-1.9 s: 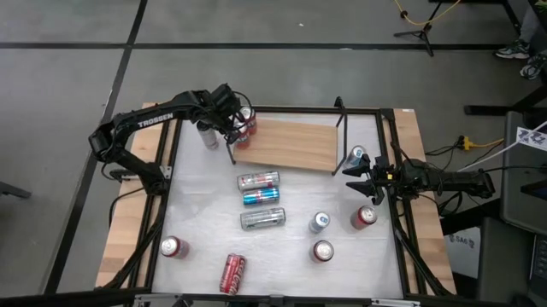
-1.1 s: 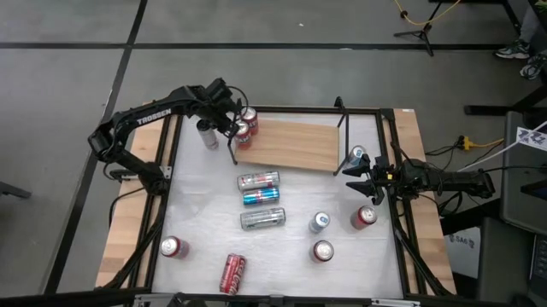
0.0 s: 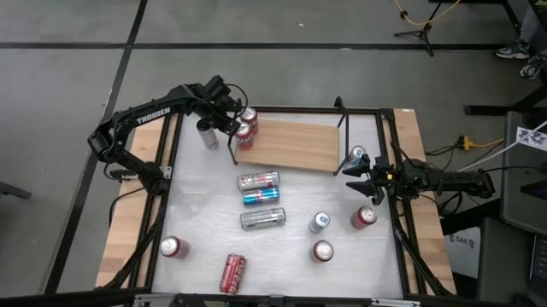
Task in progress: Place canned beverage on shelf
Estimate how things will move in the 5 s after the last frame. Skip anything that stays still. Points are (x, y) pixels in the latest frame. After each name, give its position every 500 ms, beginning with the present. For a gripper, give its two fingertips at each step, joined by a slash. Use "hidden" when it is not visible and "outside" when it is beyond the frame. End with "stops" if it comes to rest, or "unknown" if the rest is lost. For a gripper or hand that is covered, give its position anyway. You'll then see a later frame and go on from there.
robot's left gripper: (233, 130)/(233, 131) (225, 121)/(225, 121) (221, 164)/(221, 164) (217, 204)/(217, 204) (218, 209)/(220, 212) (212, 204)/(216, 213) (211, 204)/(216, 214) (202, 214)/(208, 229) (176, 230)/(185, 246) (162, 238)/(174, 254) (163, 240)/(174, 258)

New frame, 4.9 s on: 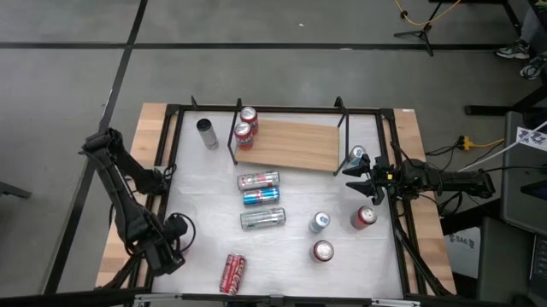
red soda can: hidden hidden hidden hidden (185, 255) (181, 259) hidden hidden (185, 245) (194, 232) (200, 224)
robot's left gripper: (163, 241)/(174, 258) (163, 237)/(174, 254) (165, 240)/(176, 257) (164, 240)/(175, 257) (168, 241)/(179, 258) (157, 253)/(175, 264) (163, 270)/(182, 277) (166, 273)/(185, 279) (187, 240)/(205, 246) (184, 228)/(203, 231) (192, 224)/(211, 226)

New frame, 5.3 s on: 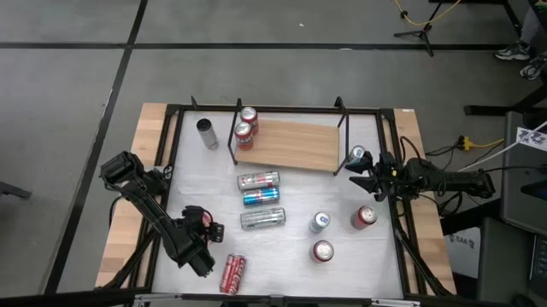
red soda can: (201, 223) (193, 229) (194, 225) (216, 221) (239, 216) (260, 211) (281, 207) (293, 205) stops
robot's left gripper: (191, 224)/(210, 226) (179, 233)/(198, 235) (182, 231)/(200, 235) (204, 220)/(218, 225) (230, 213)/(241, 223) (266, 216)/(273, 230) (290, 208)/(292, 223) stops
robot's right gripper: (349, 177)/(345, 167) (349, 177)/(345, 167) (349, 177)/(345, 167) (349, 175)/(346, 165) (349, 175)/(346, 165) (354, 175)/(349, 165) (360, 162)/(355, 152) (359, 159)/(355, 150) (357, 169)/(351, 152) (361, 176)/(352, 162) (350, 181)/(342, 164)

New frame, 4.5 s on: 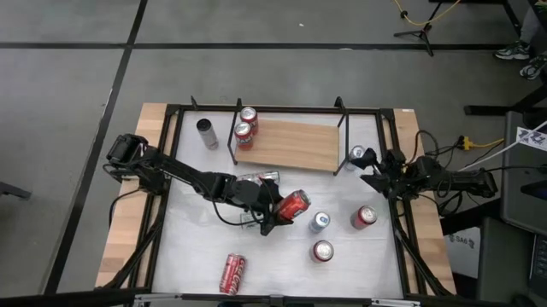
robot's right gripper: (361, 176)/(352, 162) (350, 181)/(342, 164) (316, 201)/(306, 182) (306, 209)/(296, 191) (304, 217)/(295, 197) (304, 217)/(295, 197) (298, 222)/(289, 202) (301, 224)/(290, 205) stops

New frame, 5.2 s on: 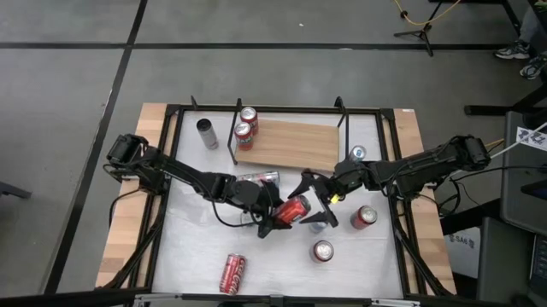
red soda can: (292, 210) (293, 207) (293, 207) (293, 209) (294, 210) (291, 193) (291, 169) (291, 145) (296, 146) (300, 148) (306, 149)
robot's left gripper: (291, 210)/(291, 225) (292, 207)/(293, 222) (292, 206)/(293, 223) (293, 205)/(293, 222) (288, 204)/(286, 219) (260, 172)/(264, 189) (248, 156)/(253, 173) (252, 157)/(259, 173) (257, 164)/(264, 180) stops
robot's right gripper: (299, 223)/(288, 200) (297, 220)/(288, 199) (296, 218)/(289, 201) (297, 219)/(290, 202) (297, 216)/(292, 199) (293, 197)/(291, 180) (289, 156)/(292, 141) (289, 147)/(295, 136) (294, 149)/(302, 138) (296, 150)/(303, 138) (302, 151)/(309, 139)

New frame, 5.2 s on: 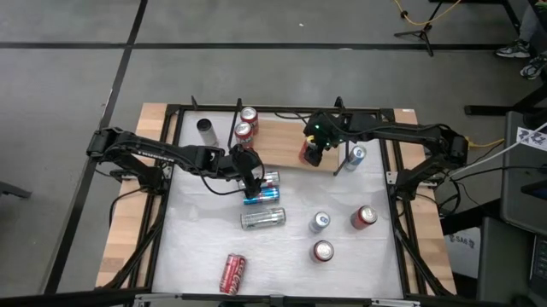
robot's right gripper: (304, 153)/(311, 141) (304, 153)/(311, 141) (303, 153)/(311, 141) (299, 152)/(309, 137) (304, 144)/(313, 126) (324, 150)/(331, 131) (312, 150)/(318, 131) (309, 150)/(315, 131) (306, 154)/(312, 136) (305, 157)/(311, 139) (307, 152)/(311, 139)

